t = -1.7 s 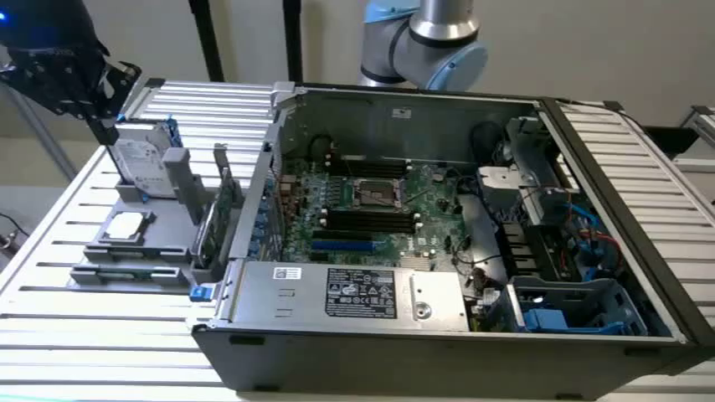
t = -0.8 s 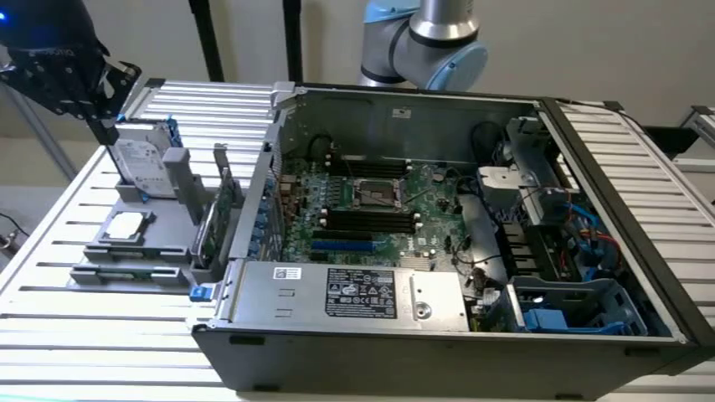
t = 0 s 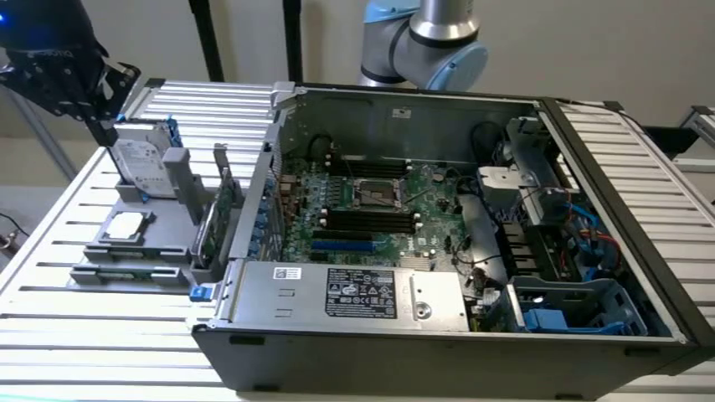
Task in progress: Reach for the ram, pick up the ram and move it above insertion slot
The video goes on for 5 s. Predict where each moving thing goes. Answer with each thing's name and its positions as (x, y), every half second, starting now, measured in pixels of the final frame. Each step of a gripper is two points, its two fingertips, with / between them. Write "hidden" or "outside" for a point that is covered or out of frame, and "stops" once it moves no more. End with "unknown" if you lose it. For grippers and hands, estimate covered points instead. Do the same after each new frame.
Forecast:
gripper: (111, 141)/(111, 141) (104, 153)/(104, 153) (96, 168)/(95, 168) (89, 186)/(89, 186) (89, 188)/(88, 188) (89, 189)/(88, 189) stops

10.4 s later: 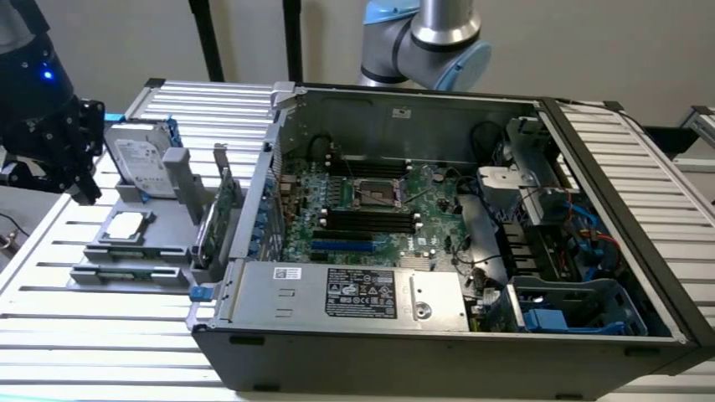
gripper: (91, 199)/(90, 200) (97, 194)/(85, 207) (101, 198)/(86, 215) (104, 203)/(89, 220) (107, 209)/(93, 226) (109, 215)/(96, 232) (112, 221)/(98, 238) (114, 228)/(100, 245) (116, 234)/(103, 251) (118, 240)/(105, 257) (120, 245)/(108, 262)

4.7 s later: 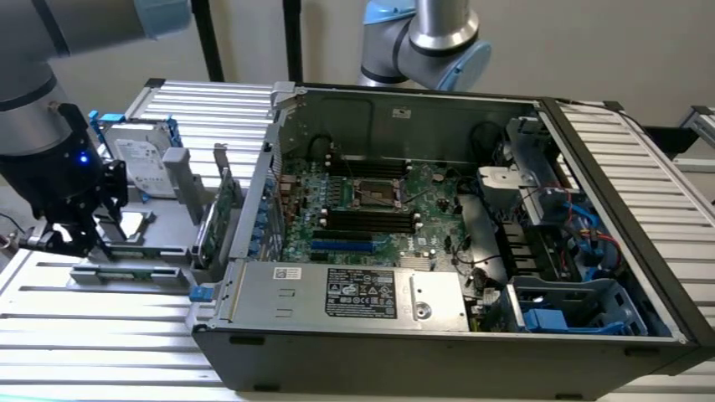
gripper: (119, 242)/(106, 259) (121, 247)/(109, 264) (124, 251)/(112, 268) (125, 255)/(115, 273) (128, 259)/(118, 276) (129, 262)/(121, 279) (131, 264)/(123, 282) stops

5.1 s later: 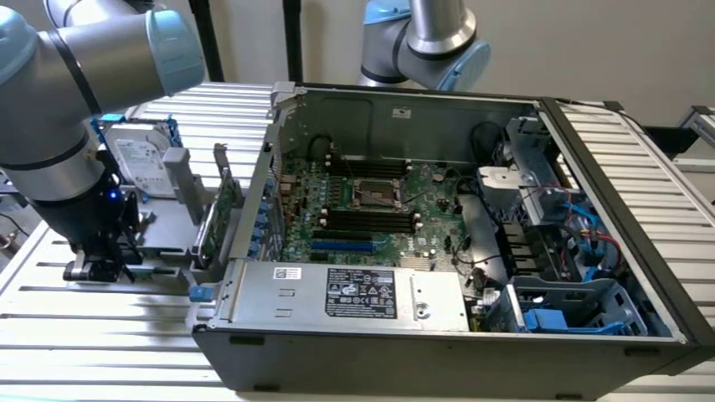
green RAM stick: (126, 275) (126, 275) (126, 275) (126, 275) (126, 275) (126, 274) (125, 273) (125, 272) (124, 272) (122, 267) (117, 259)
gripper: (135, 266)/(127, 283) (136, 267)/(129, 284) (135, 272)/(132, 279) (134, 274)/(133, 277) (133, 274)/(132, 277) (133, 274)/(132, 277) (133, 274)/(132, 277) (133, 273)/(132, 276) (132, 271)/(131, 274) (130, 268)/(128, 270) (125, 261)/(124, 264)

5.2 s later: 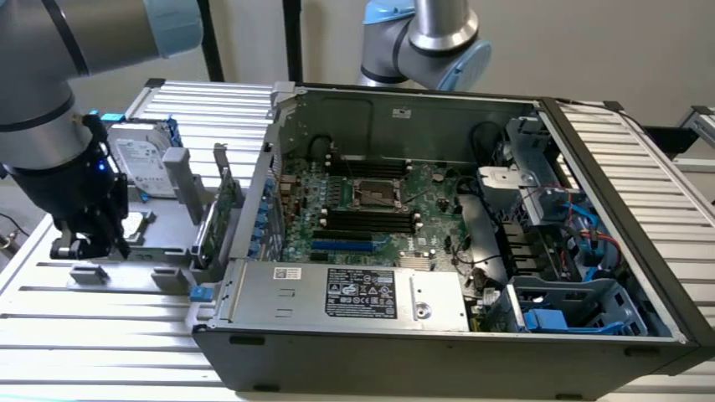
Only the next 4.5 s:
green RAM stick: (115, 256) (111, 246) (107, 235) (105, 222) (105, 210) (107, 196) (114, 182) (135, 173) (159, 168) (181, 168)
gripper: (123, 258)/(122, 260) (117, 247)/(116, 250) (114, 236)/(113, 239) (113, 224)/(111, 227) (115, 211)/(114, 214) (119, 197)/(118, 199) (130, 181)/(129, 184) (148, 171)/(147, 174) (171, 167)/(170, 170) (194, 166)/(194, 168)

